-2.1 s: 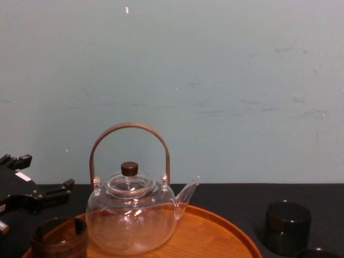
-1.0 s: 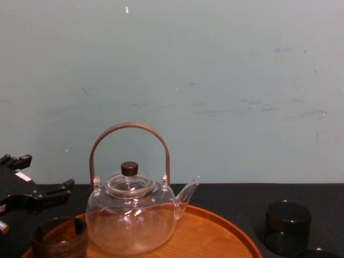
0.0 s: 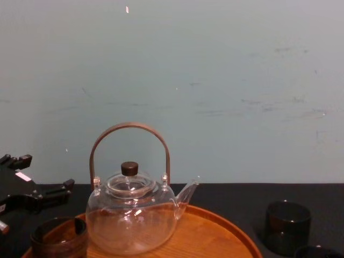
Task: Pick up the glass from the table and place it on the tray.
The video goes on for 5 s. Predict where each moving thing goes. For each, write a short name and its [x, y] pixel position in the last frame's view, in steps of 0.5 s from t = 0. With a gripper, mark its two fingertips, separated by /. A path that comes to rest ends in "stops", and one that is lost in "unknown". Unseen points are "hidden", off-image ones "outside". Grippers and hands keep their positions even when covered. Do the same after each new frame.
dark tinted glass: [318, 254] [318, 254] [319, 254] [321, 253] [280, 242] [239, 230] [207, 232] [197, 246] [195, 252] [195, 254] [194, 255]
right gripper: outside outside outside outside outside outside [188, 245]/[212, 209] [177, 257]/[201, 228] [175, 257]/[199, 243] [175, 257]/[199, 251] [174, 257]/[199, 256]

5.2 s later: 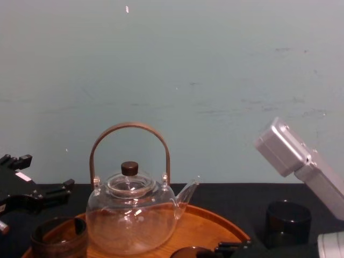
right gripper: [174, 257]/[199, 257] [174, 257]/[200, 256] [174, 257]/[201, 256] [204, 257]/[231, 253] [252, 250]/[277, 234] [300, 242]/[324, 214] [314, 239]/[342, 215] [310, 235]/[341, 217] [299, 231]/[331, 214] [289, 226]/[321, 209] [281, 221]/[313, 203]

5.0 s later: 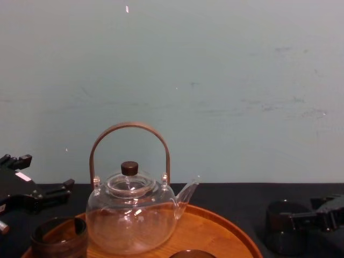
dark tinted glass: [288, 228] [288, 226] [288, 226] [288, 226] [287, 226] [287, 226] [285, 210] [259, 189] [227, 189] [203, 207] [205, 220]
right gripper: [281, 221]/[313, 203] [271, 219]/[304, 202] [268, 220]/[299, 204] [268, 221]/[299, 205] [268, 222]/[298, 206] [268, 222]/[297, 206] [270, 205]/[298, 189] [244, 184]/[271, 166] [213, 185]/[238, 164] [188, 203]/[213, 182] [190, 217]/[216, 196]

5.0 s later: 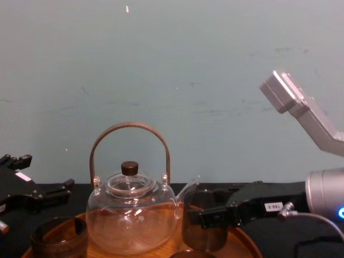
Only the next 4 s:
dark tinted glass: [205, 220] [208, 230] [210, 235] [210, 236] stops
right gripper: [190, 217]/[216, 196] [193, 228]/[218, 206] [195, 232]/[220, 211] [203, 230]/[228, 208] [211, 229]/[236, 205] [219, 227]/[245, 203] [260, 190]/[289, 170] [285, 169]/[319, 153] [289, 175]/[328, 160]

